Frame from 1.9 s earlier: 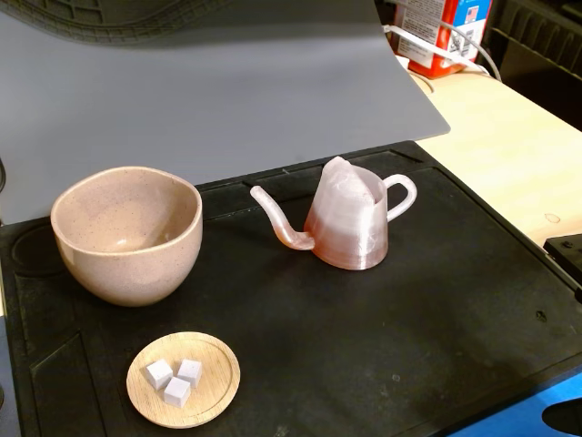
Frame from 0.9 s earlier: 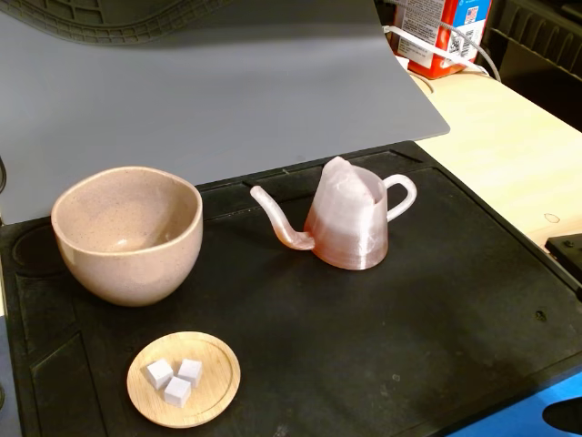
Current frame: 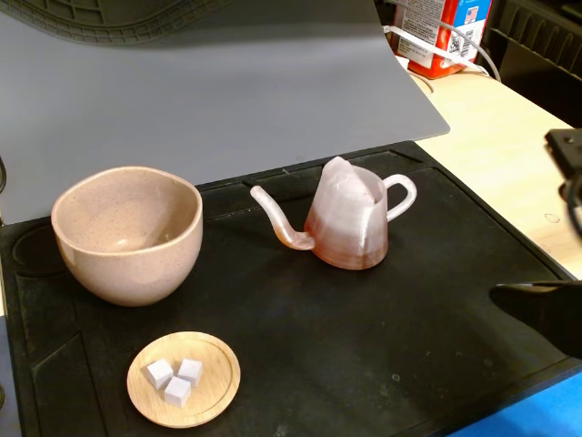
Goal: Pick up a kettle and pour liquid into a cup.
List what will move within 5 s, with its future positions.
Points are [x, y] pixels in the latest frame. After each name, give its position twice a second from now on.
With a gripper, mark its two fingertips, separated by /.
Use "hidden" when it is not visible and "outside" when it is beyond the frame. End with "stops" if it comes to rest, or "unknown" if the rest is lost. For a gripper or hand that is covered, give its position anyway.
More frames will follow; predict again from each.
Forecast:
translucent pink kettle: [344, 218] [344, 218] [344, 218] [344, 218] [344, 218] [344, 218] [344, 218] [344, 218] [342, 217] [344, 191] [331, 158]
gripper: [504, 288]/[503, 288] [483, 210]/[482, 210] [440, 186]/[420, 193] [417, 151]/[398, 162] [401, 183]/[384, 196] [397, 176]/[369, 198] [394, 170]/[367, 190] [394, 170]/[367, 190] [401, 165]/[399, 167] [414, 125]/[411, 127] [389, 78]/[386, 79]

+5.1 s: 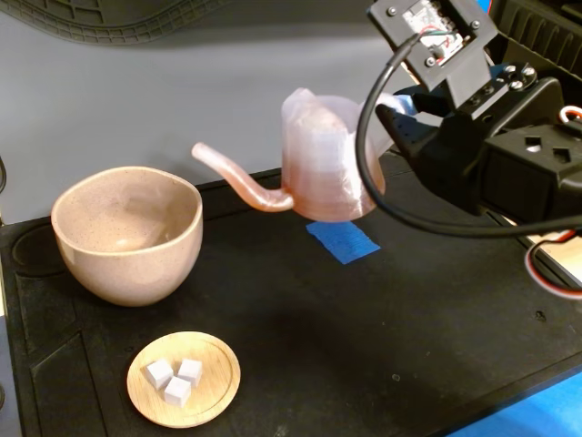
translucent pink kettle: [322, 160] [312, 151] [282, 132] [299, 121] [297, 113] [314, 134] [348, 188] [330, 209] [340, 204] [342, 207] [337, 209]
gripper: [387, 78]/[385, 79] [373, 58]/[371, 60] [333, 25]/[331, 28] [339, 0]/[337, 3] outside/[337, 0] [372, 6]/[369, 8] [409, 138]/[407, 140] [388, 147]/[386, 148] [403, 143]/[401, 144] [402, 147]/[389, 154] [387, 167]/[362, 181]

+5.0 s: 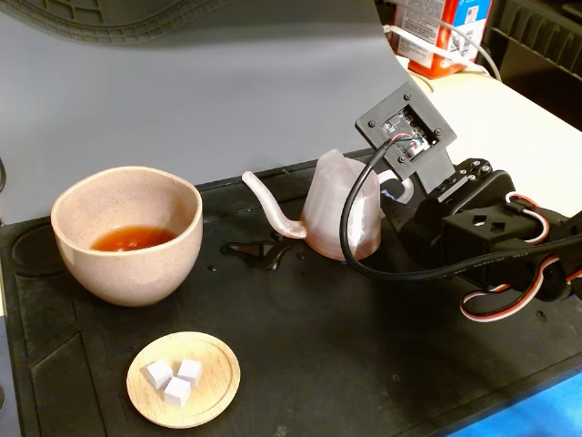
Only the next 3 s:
gripper: [387, 167]/[362, 181] [446, 132]/[426, 140] outside outside [534, 199]/[533, 199] [561, 375]/[560, 375] outside

